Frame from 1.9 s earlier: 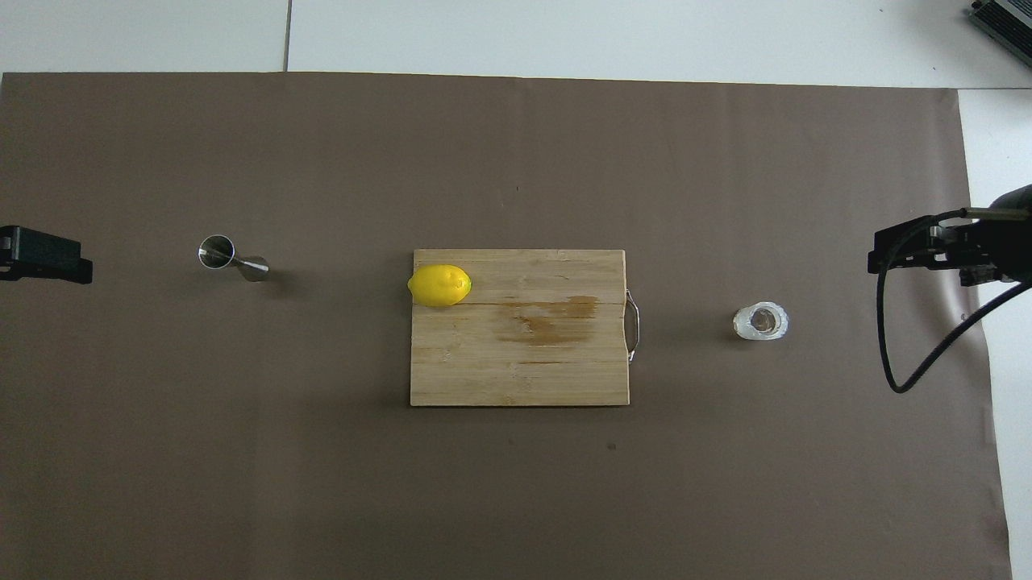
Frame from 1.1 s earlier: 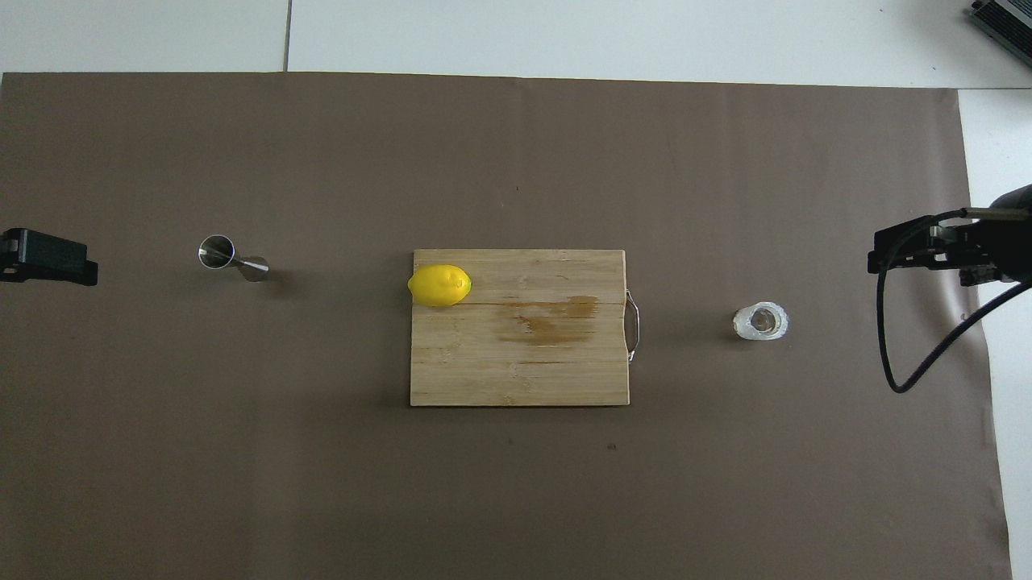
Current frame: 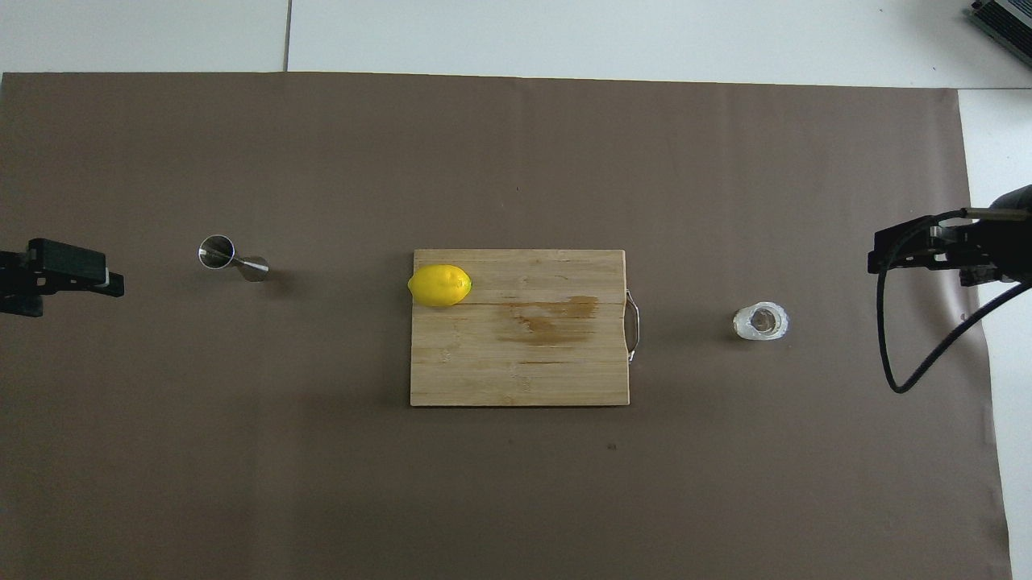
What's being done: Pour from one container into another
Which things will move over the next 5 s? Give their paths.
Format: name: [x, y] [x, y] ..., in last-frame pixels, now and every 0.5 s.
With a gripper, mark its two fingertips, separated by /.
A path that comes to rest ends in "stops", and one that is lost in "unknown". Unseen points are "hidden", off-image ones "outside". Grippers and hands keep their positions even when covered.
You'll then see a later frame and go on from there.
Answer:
robot's left gripper: [114, 285]/[36, 304] [160, 281]/[107, 322] [182, 289]/[144, 349] [192, 262]/[168, 327] [187, 229]/[174, 297] [184, 213]/[178, 279] [197, 214]/[192, 277] [209, 221]/[204, 281] [222, 224]/[216, 284] stops

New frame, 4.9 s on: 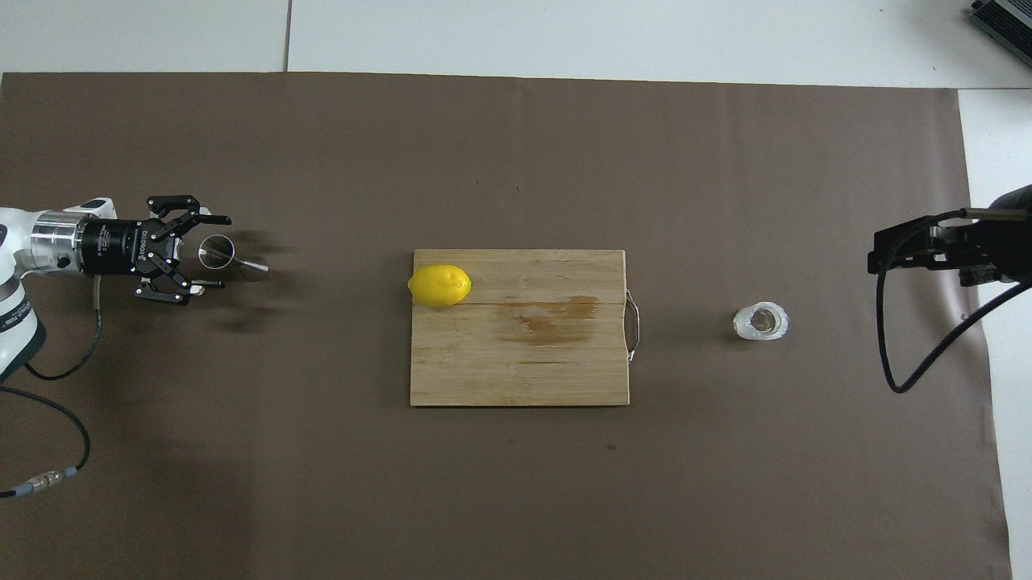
steel jigger: [232, 258] [232, 258] [232, 258] [232, 258] [233, 257] [262, 249] [314, 238] [420, 244] [521, 264] [577, 300] [595, 327]
robot's left gripper: [227, 222]/[220, 281] [222, 223]/[216, 282] [220, 224]/[214, 281] [224, 229]/[220, 276] [229, 236]/[225, 268] [250, 223]/[245, 256] [313, 214]/[304, 250] [429, 218]/[422, 255] [531, 238]/[530, 274] [583, 280]/[583, 316] [605, 313]/[608, 348]

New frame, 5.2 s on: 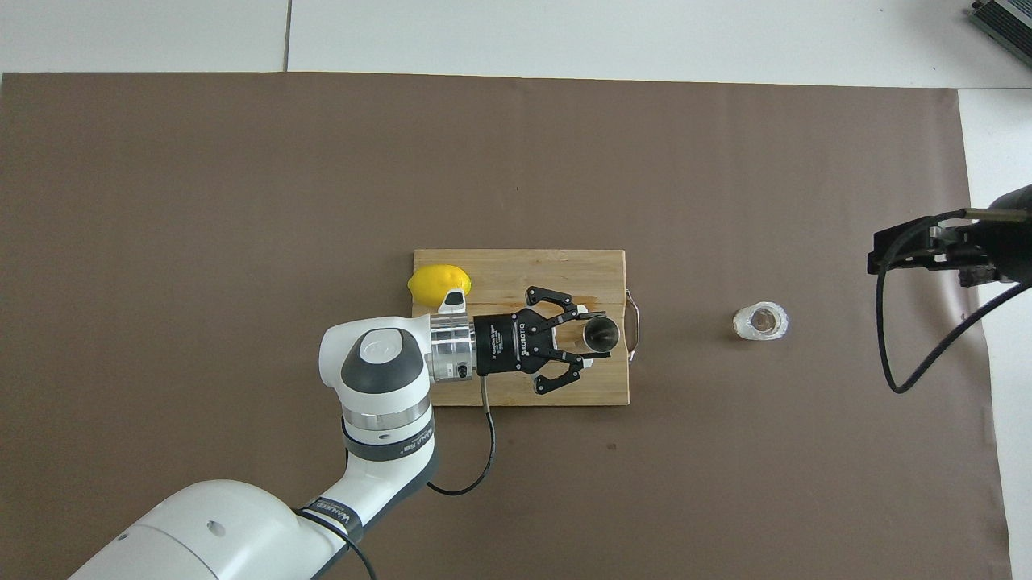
steel jigger: [598, 333] [585, 324] stops
robot's left gripper: [604, 313]/[608, 348] [587, 302]/[594, 335] [587, 301]/[595, 334] [584, 298]/[592, 334] [560, 276]/[575, 337] [535, 254]/[539, 319] [484, 261]/[463, 321] [439, 256]/[400, 303] [405, 248]/[356, 287] [369, 242]/[307, 268] [266, 244]/[192, 251]
robot's right gripper: [963, 275]/[875, 263] [962, 275]/[874, 264] [948, 285]/[861, 277] [926, 283]/[849, 302] [924, 280]/[851, 309] [886, 260]/[842, 317] [848, 272]/[835, 338] [813, 284]/[810, 345] [797, 287]/[796, 346] [771, 295]/[770, 351] [759, 299]/[757, 349]

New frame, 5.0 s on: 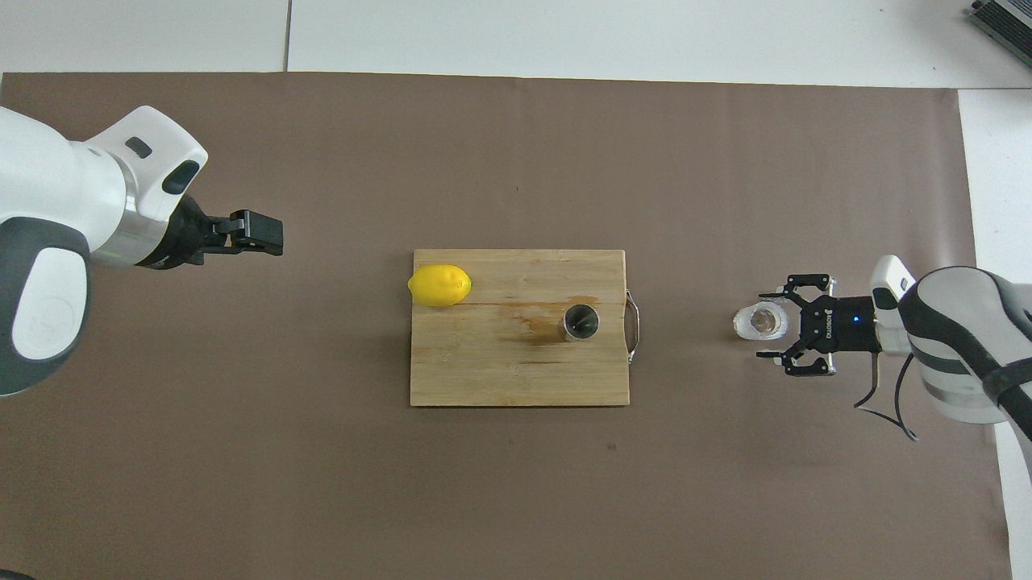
small clear glass: [761, 322] [756, 318] [734, 309] [700, 300] [660, 301] [629, 308] [608, 313] hidden hidden [630, 296] [634, 295]
robot's left gripper: [274, 244]/[202, 254] [164, 253]/[78, 249] [121, 253]/[33, 253] [124, 262]/[36, 260] [130, 265]/[41, 262] [125, 265]/[36, 263] [125, 265]/[36, 263] [114, 266]/[25, 267] [122, 271]/[33, 270] [104, 270]/[14, 272] [109, 270]/[18, 271]
robot's right gripper: [760, 299]/[758, 351] [751, 305]/[749, 333] [738, 289]/[735, 319] [696, 286]/[691, 318] [660, 291]/[654, 325] [637, 297]/[631, 331] [626, 293]/[622, 328] [619, 288]/[622, 323] [628, 277]/[634, 312] stops

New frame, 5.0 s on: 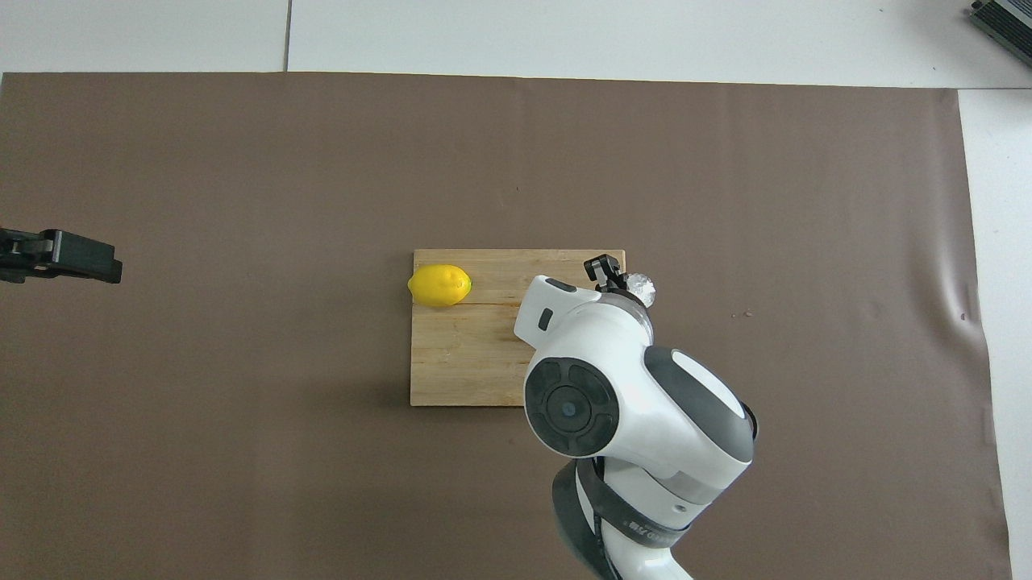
small clear glass: [634, 295] [629, 301] hidden [618, 311] [647, 300] [691, 296] [731, 312] [761, 322] [773, 322] [782, 324] [782, 324]
robot's right gripper: [621, 278]/[635, 310] [617, 284]/[627, 318] [627, 286]/[632, 322] [630, 288]/[631, 324] [645, 282]/[646, 317] [692, 278]/[692, 310] [726, 298]/[726, 328] [756, 308]/[755, 337] [770, 309]/[768, 338] [775, 305]/[773, 342] [786, 295]/[781, 349]

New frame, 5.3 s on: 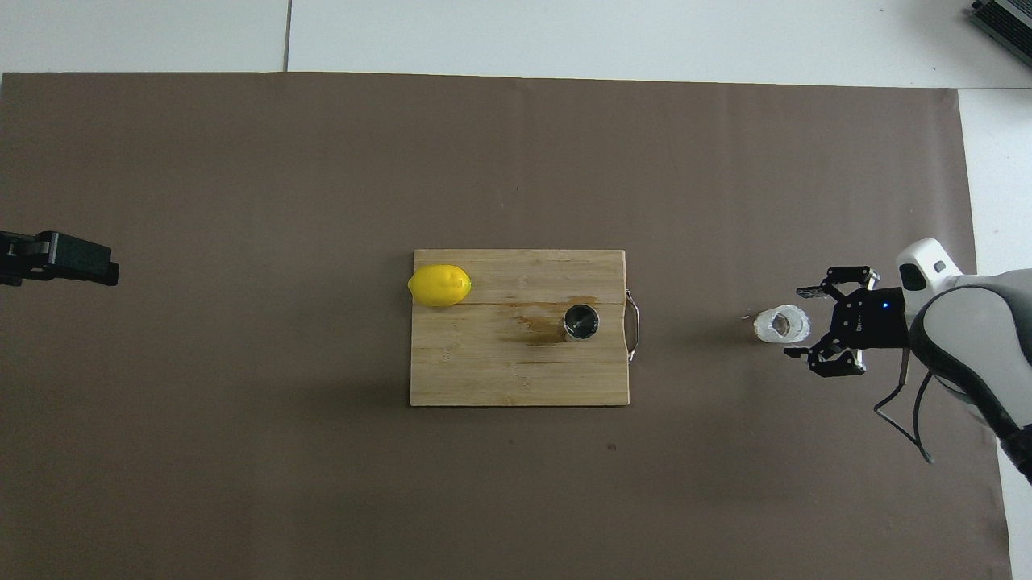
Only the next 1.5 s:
robot's right gripper: [798, 294]/[787, 348] [868, 280]/[827, 326] [927, 257]/[852, 267] [964, 271]/[880, 262]

